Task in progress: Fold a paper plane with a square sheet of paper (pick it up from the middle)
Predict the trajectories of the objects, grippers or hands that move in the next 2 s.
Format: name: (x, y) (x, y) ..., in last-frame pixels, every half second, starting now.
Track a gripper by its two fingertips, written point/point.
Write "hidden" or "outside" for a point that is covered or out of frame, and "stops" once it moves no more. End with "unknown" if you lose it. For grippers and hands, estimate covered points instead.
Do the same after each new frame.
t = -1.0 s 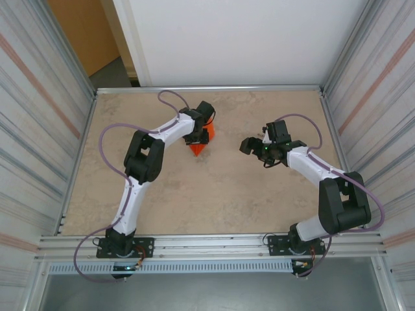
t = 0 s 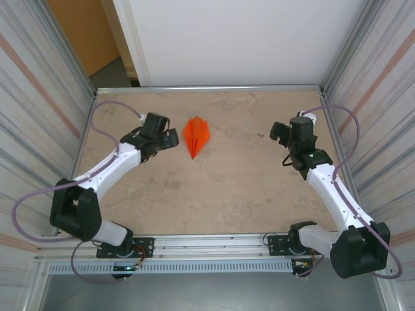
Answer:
robot's left gripper: (150, 142)/(172, 137) (110, 164)/(132, 154) (120, 154)/(143, 152) (125, 149)/(146, 149) (129, 146)/(150, 147)
robot's right gripper: (279, 127)/(303, 135) (290, 141)/(312, 149) (286, 142)/(308, 147) (276, 144)/(297, 146) (276, 143)/(297, 146)

